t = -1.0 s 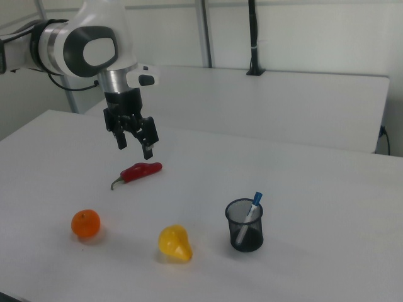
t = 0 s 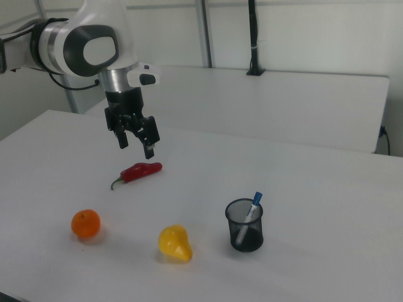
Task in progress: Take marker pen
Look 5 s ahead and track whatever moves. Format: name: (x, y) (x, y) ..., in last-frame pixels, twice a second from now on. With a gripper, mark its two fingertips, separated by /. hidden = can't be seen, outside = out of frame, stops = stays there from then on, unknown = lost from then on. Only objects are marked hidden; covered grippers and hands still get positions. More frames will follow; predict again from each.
white marker pen with blue cap: (249, 218) (249, 218) (249, 218) (249, 218) (249, 218) (249, 218) (249, 219) (250, 221) (256, 204) (262, 186) (265, 169)
gripper: (150, 157)/(126, 148) (152, 154)/(129, 145) (179, 146)/(156, 135) (228, 154)/(205, 141) (258, 182)/(235, 169) (266, 196)/(248, 185) (269, 202)/(253, 193) (264, 200)/(259, 197) (265, 197)/(260, 194) (273, 172)/(268, 169) (280, 145)/(275, 142)

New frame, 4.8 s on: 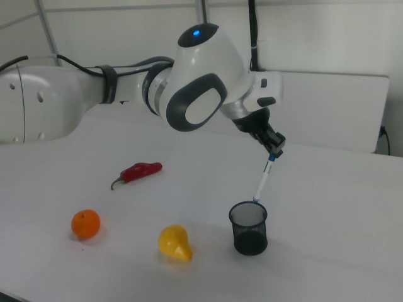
white marker pen with blue cap: (265, 176) (265, 159) (244, 151) (211, 147) (182, 150) (159, 164) (144, 189) (136, 206) (135, 213) (134, 221) (133, 222)
gripper: (279, 155)/(273, 151) (281, 135)/(276, 132) (267, 127)/(262, 124) (227, 126)/(223, 122) (196, 129)/(192, 126) (173, 143)/(169, 141) (155, 172)/(150, 170) (149, 194)/(144, 193) (149, 203)/(139, 202) (160, 189)/(136, 187) (171, 155)/(146, 151)

